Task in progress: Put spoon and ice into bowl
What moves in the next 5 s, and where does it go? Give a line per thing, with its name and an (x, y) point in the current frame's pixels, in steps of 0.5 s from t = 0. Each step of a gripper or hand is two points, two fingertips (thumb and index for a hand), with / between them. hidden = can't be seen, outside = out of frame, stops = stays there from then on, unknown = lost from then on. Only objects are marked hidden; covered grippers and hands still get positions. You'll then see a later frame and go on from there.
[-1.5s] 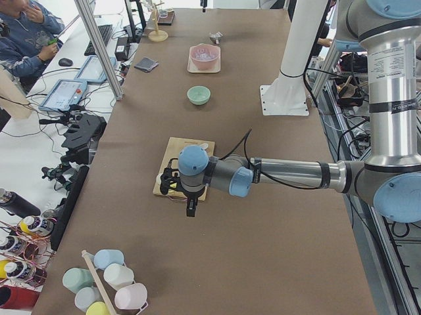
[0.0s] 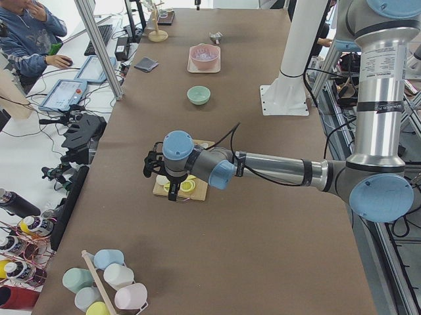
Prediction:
white spoon: (195, 149) (195, 149) (195, 149) (195, 146) (194, 140) (193, 133) (194, 107) (194, 86) (194, 88) (194, 92) (195, 96)
left gripper: (170, 200)/(174, 201) (175, 179)/(179, 180) (181, 158)/(184, 159) (185, 145)/(187, 146) (187, 140)/(188, 142) (188, 135)/(189, 137) (190, 109)/(191, 111) (190, 88)/(192, 90) (190, 88)/(191, 90) (190, 90)/(191, 92) (189, 92)/(191, 94)
right gripper: (197, 10)/(199, 10) (197, 23)/(200, 23) (198, 35)/(200, 35) (198, 43)/(200, 43) (197, 47)/(199, 47) (197, 50)/(199, 51) (199, 52)/(201, 52) (202, 53)/(204, 54) (203, 54)/(205, 54) stops
hand on the right: (35, 3)/(28, 3) (36, 3)/(29, 4) (37, 4)/(30, 5) (50, 9)/(46, 9) (77, 19)/(77, 18) (103, 28)/(108, 27) (104, 28)/(109, 27) outside outside outside (29, 2)/(21, 3)

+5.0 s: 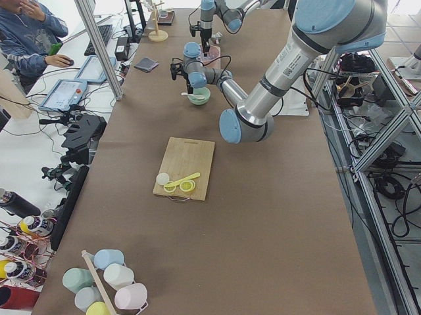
clear ice cube: (205, 56) (205, 68) (205, 79) (205, 91) (202, 95) (200, 98) stops
left gripper: (189, 93)/(191, 94) (184, 106)/(186, 108) (178, 119)/(181, 121) (173, 133)/(176, 134) (169, 146)/(173, 146) (166, 158)/(170, 159) (171, 178)/(175, 179) (180, 201)/(184, 202) (182, 209)/(187, 210) (182, 212)/(187, 212) (182, 214)/(187, 214)
right gripper: (205, 55)/(207, 56) (204, 67)/(206, 68) (204, 79)/(206, 79) (203, 90)/(205, 91) (198, 66)/(200, 66) (193, 38)/(195, 39) (195, 25)/(197, 25) (199, 19)/(202, 19) (201, 16)/(204, 16) stops
hand on the left: (67, 58)/(72, 61) (63, 54)/(68, 57) (59, 50)/(64, 52) (56, 46)/(60, 48) (55, 45)/(60, 48) (55, 45)/(59, 47) stops
hand on the right: (29, 2)/(21, 3) (38, 14)/(34, 16) (47, 26)/(47, 28) (56, 39)/(60, 40) (57, 40)/(61, 43) (57, 42)/(60, 44) outside outside outside outside (58, 43)/(62, 45)

